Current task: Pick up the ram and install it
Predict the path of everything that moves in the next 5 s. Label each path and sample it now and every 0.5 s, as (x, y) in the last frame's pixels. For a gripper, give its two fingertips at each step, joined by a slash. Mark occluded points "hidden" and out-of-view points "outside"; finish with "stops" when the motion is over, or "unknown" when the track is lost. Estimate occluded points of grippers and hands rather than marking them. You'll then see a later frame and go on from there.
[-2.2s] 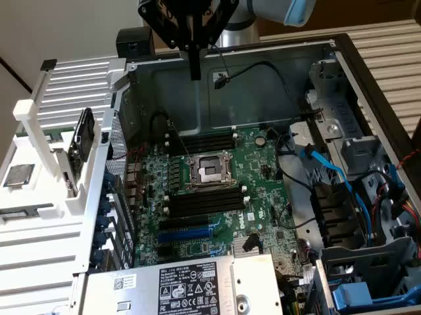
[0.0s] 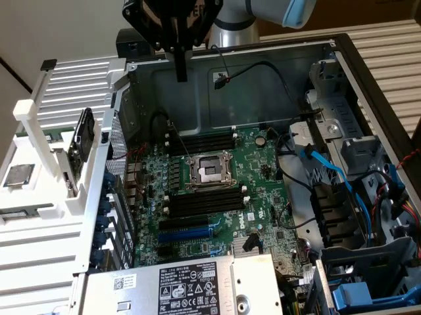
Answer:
black robot gripper: (182, 82)/(182, 80) (161, 85)/(161, 83) (139, 87)/(140, 85) (118, 90)/(119, 88) (99, 96)/(100, 94) (81, 102)/(82, 100) (63, 109)/(64, 107) (45, 116)/(46, 113) (26, 121)/(28, 118) (8, 125)/(9, 122) outside

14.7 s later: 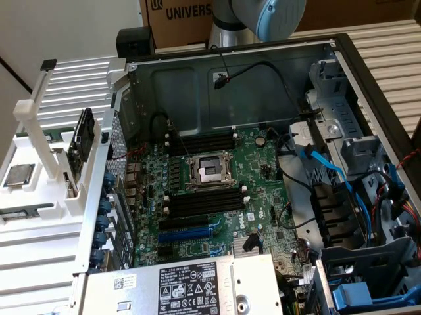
black robot gripper: outside outside outside outside outside outside outside (1, 190)/(2, 188) (3, 194)/(5, 192) (9, 198)/(10, 195) (12, 200)/(13, 197)

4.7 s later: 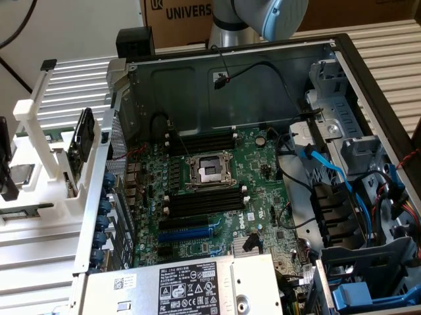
black robot gripper: (11, 199)/(13, 197) (12, 200)/(14, 198) (13, 201)/(15, 198) (13, 202)/(15, 196) (13, 203)/(16, 195) (13, 204)/(17, 194) (15, 205)/(19, 194) (18, 206)/(22, 195) (21, 206)/(24, 196) (23, 207)/(26, 197) (23, 209)/(26, 199)

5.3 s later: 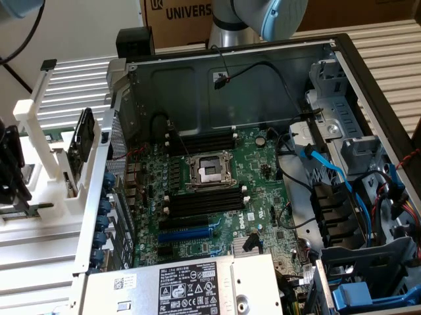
green RAM stick: (20, 212) (20, 212) (20, 212) (20, 212) (20, 212) (20, 212) (20, 212) (20, 210) (19, 208) (16, 201) (12, 195)
black robot gripper: (23, 211)/(26, 200) (25, 213)/(29, 202) (28, 215)/(31, 204) (29, 216)/(32, 205) (29, 216)/(32, 205) (30, 215)/(32, 208) (31, 214)/(32, 210) (30, 213)/(31, 210) (30, 211)/(30, 208) (25, 203)/(26, 201) (20, 196)/(21, 193)

